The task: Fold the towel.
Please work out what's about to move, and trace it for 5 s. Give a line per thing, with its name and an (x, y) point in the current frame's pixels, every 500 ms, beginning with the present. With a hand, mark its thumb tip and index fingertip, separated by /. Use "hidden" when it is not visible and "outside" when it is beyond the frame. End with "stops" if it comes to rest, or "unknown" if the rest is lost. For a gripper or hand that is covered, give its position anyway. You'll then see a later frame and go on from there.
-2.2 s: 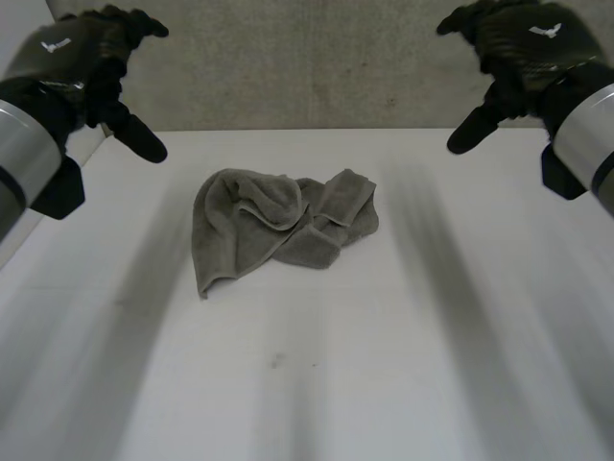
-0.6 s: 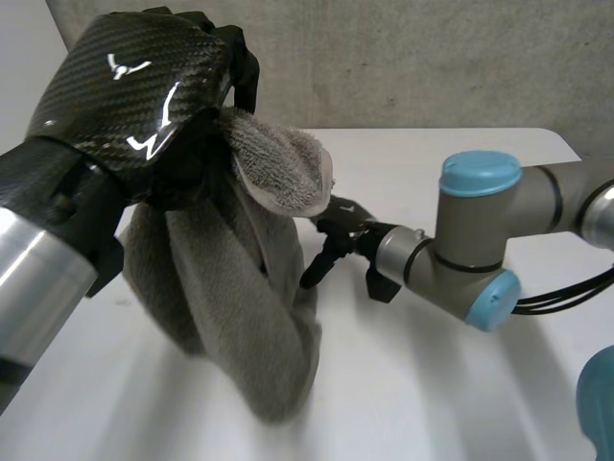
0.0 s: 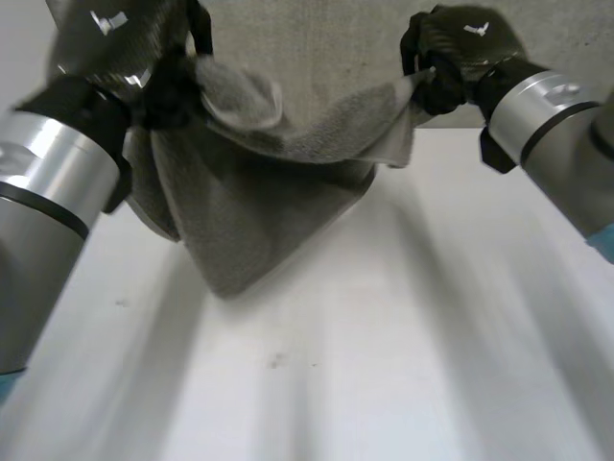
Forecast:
gray towel: (262, 170) (320, 286) (324, 292) (324, 291) (322, 285) (320, 276) (318, 266) (318, 266) (318, 261) (319, 242) (328, 249)
left robot hand: (197, 91)/(205, 58) (247, 310)/(252, 245) (271, 298)/(290, 227) (315, 318)/(342, 291) (294, 309)/(321, 280) (251, 303)/(275, 258) (207, 296)/(228, 236) (225, 272)/(260, 227) (214, 277)/(234, 250) (206, 244)/(223, 212) (211, 262)/(228, 232)
right robot hand: (418, 98)/(409, 75) (429, 276)/(395, 240) (458, 317)/(410, 244) (457, 342)/(419, 283) (437, 305)/(419, 279) (451, 296)/(434, 272) (464, 286)/(449, 266) (466, 291)/(452, 271) (468, 287)/(453, 268) (475, 265)/(457, 245) (478, 271)/(463, 252)

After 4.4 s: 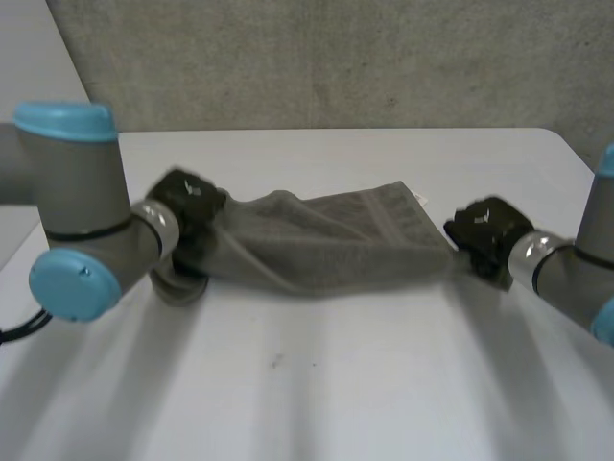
gray towel: (318, 241) (326, 247) (331, 254) (327, 259) (327, 259) (327, 259) (327, 258) (327, 258) (332, 271) (335, 244) (329, 79)
left robot hand: (204, 240)/(223, 207) (210, 258)/(227, 228) (212, 274)/(228, 242) (183, 288)/(202, 238) (147, 308)/(169, 250) (138, 309)/(161, 260) (141, 298)/(161, 259) (144, 286)/(160, 258) (123, 274)/(137, 253) (135, 295)/(149, 277) outside
right robot hand: (474, 264)/(456, 244) (477, 270)/(462, 251) (482, 278)/(468, 258) (489, 288)/(474, 266) (489, 293)/(474, 269) (490, 294)/(475, 270) (492, 292)/(476, 269) (494, 291)/(478, 269) (532, 312)/(506, 292) (553, 267)/(528, 249) (571, 59)/(552, 36)

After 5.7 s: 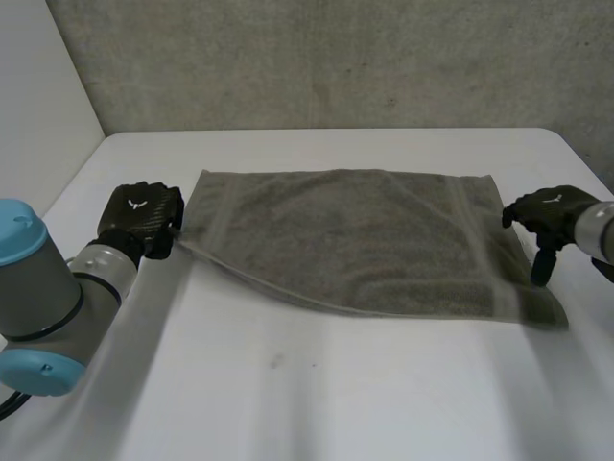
gray towel: (363, 242) (360, 242) (358, 241) (356, 238) (353, 254) (356, 263) (362, 259) (368, 254) stops
left robot hand: (170, 246)/(178, 230) (158, 239)/(166, 223) (147, 233)/(154, 216) (143, 232)/(149, 214) (144, 271)/(154, 254) (157, 279)/(171, 255) (178, 251)/(196, 213) (198, 223)/(221, 172) (186, 203)/(206, 124) (176, 232)/(192, 137) (176, 260)/(191, 164)
right robot hand: (538, 282)/(506, 225) (528, 307)/(499, 259) (517, 332)/(492, 293) (517, 321)/(499, 297) (544, 335)/(525, 316) (553, 329)/(529, 300) (540, 288)/(514, 247) (527, 246)/(499, 194) (547, 257)/(519, 189) (568, 284)/(551, 242) outside

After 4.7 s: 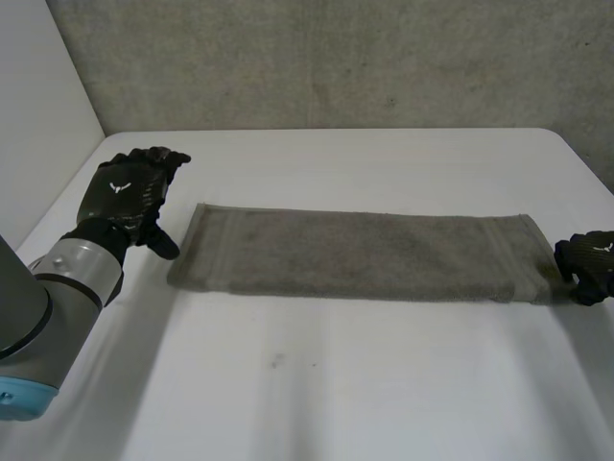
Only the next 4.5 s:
gray towel: (369, 254) (369, 254) (371, 254) (380, 255) (406, 262) (350, 263) (347, 264) (347, 264) (329, 265) (311, 266)
left robot hand: (175, 255)/(189, 158) (177, 263)/(192, 167) (178, 269)/(193, 174) (178, 266)/(193, 170) (178, 252)/(194, 153) (178, 203)/(192, 101) (199, 213)/(215, 118) (270, 306)/(293, 230) (236, 277)/(255, 190) (201, 247)/(218, 151)
right robot hand: (576, 297)/(564, 276) outside (576, 304)/(558, 263) (580, 275)/(568, 255) (600, 204)/(587, 179) (293, 242)/(268, 220) (296, 288)/(234, 222) (438, 313)/(422, 282) (361, 319)/(325, 279) (283, 326)/(228, 275)

